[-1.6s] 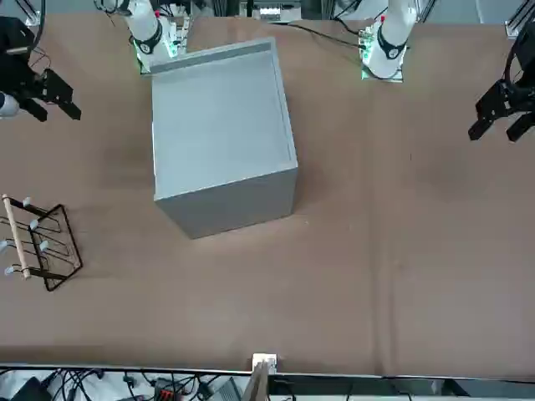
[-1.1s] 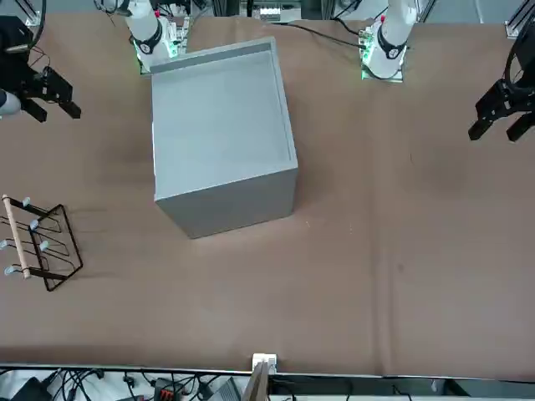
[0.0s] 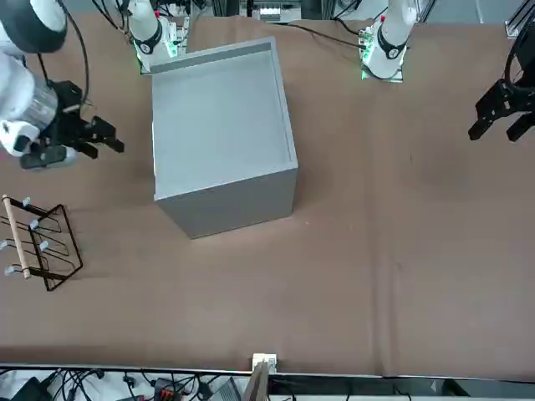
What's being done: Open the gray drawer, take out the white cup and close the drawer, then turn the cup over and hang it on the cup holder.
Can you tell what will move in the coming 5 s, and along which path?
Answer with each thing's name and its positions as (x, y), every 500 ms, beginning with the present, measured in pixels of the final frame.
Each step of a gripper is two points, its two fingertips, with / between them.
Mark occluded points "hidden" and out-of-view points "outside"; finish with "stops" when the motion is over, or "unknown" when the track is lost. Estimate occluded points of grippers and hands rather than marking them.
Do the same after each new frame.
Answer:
gray drawer with wooden interior: (192, 151) (192, 151) (192, 151) (192, 151) (192, 151) (179, 153) (161, 156) (146, 158) (136, 159) (127, 160) (127, 160)
white cup: hidden hidden hidden hidden hidden hidden (154, 151) (139, 153) (131, 156) (122, 158) (122, 158)
left gripper: (123, 149)/(96, 155) (141, 154)/(119, 164) (155, 159)/(136, 171) (155, 160)/(139, 173) (156, 160)/(141, 174) (142, 162)/(128, 178) (123, 164)/(109, 180) (106, 165)/(92, 181) (96, 165)/(79, 180) (85, 165)/(66, 180) (89, 165)/(66, 174)

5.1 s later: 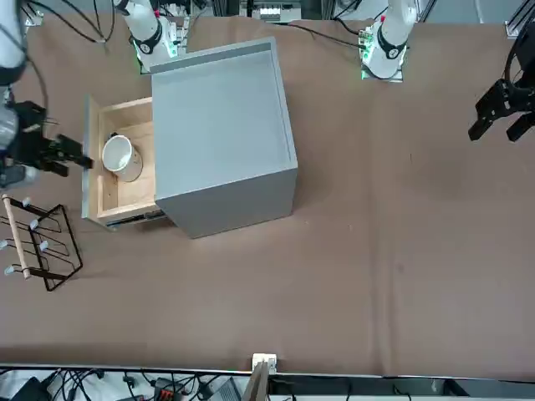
white cup: (122, 158) (122, 158) (122, 158) (122, 158) (122, 158) (120, 157) (110, 149) (53, 126) (23, 140) (33, 153) (57, 162)
left gripper: (91, 165)/(68, 173) (130, 165)/(107, 169) (140, 165)/(125, 167) (144, 165)/(135, 166) (144, 164)/(139, 166) (139, 160)/(136, 162) (126, 149)/(124, 152) (74, 129)/(71, 133) (39, 141)/(37, 144) (50, 155)/(48, 158) (74, 160)/(73, 163)

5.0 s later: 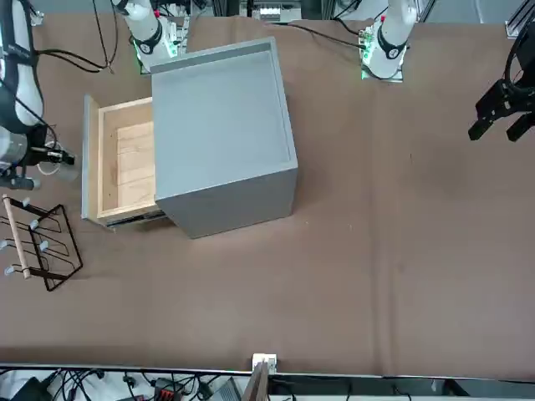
gray drawer with wooden interior: (127, 160) (127, 160) (127, 160) (127, 160) (127, 160) (127, 160) (140, 159) (157, 156) (174, 153) (182, 152) (188, 152)
white cup: (57, 162) (66, 170) (76, 178) stops
left gripper: (74, 160)/(73, 163) (82, 163)/(80, 166) (89, 166)/(88, 170) (89, 162)/(78, 168) (85, 162)/(73, 169) (78, 168)/(73, 172) (91, 171)/(88, 175) (112, 174)/(109, 177) (132, 176)/(129, 180) (139, 178)/(136, 182) (142, 180)/(139, 183)

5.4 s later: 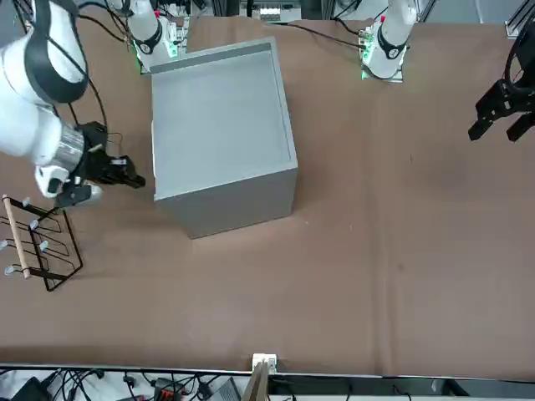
left gripper: (145, 181)/(140, 185) (91, 163)/(83, 168) (41, 145)/(25, 151) (35, 141)/(20, 152) (28, 137)/(15, 152) (33, 138)/(20, 157) (49, 145)/(35, 166) (64, 152)/(50, 175) (71, 163)/(60, 184) (72, 164)/(63, 183) (69, 169)/(66, 174)

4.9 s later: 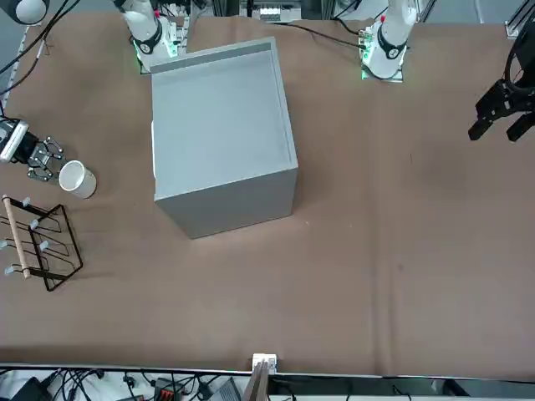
white cup: (78, 180) (69, 175) (40, 163) (7, 157) (4, 175) (1, 194) (0, 198) (1, 194) (4, 193) (9, 196) (19, 197)
left gripper: (69, 169)/(65, 175) (59, 165)/(56, 169) (49, 160)/(47, 165) outside outside outside outside (0, 183)/(0, 187) (0, 183)/(0, 187) (3, 183)/(4, 187) (10, 183)/(13, 187)

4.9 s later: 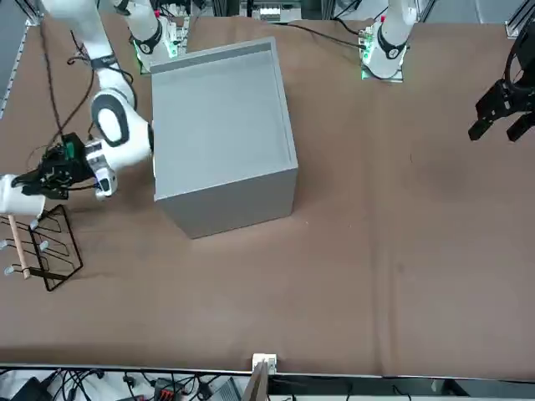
white cup: (20, 195) (16, 203) (20, 206) (19, 210) (19, 220) (21, 222) (23, 223) (42, 226) stops
left gripper: (12, 181)/(14, 185) (7, 187)/(10, 191) (13, 191)/(17, 195) (13, 195)/(16, 199) (13, 205)/(16, 209) (15, 207)/(18, 211) (17, 208)/(21, 213) (24, 202)/(28, 220) (19, 189)/(17, 217) (4, 155)/(3, 190) (0, 125)/(3, 146)

